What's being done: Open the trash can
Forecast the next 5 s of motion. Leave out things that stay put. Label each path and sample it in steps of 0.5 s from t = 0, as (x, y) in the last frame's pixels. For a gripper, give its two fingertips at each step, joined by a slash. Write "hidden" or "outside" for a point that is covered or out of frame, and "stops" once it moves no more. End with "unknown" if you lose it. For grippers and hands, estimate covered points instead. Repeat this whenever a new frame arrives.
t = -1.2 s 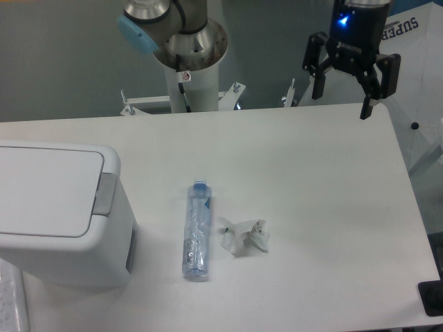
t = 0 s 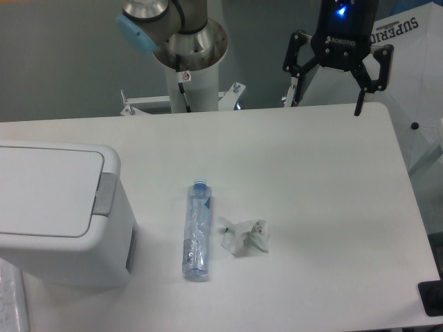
gripper: (355, 120)/(299, 108) (325, 131)/(266, 124) (276, 156)/(218, 147) (223, 183)/(167, 170) (187, 206)/(131, 195) (168, 219)/(114, 208) (164, 219)/(111, 208) (165, 219)/(112, 208) (166, 219)/(114, 209) (167, 221)/(110, 210) (233, 206)/(172, 206)

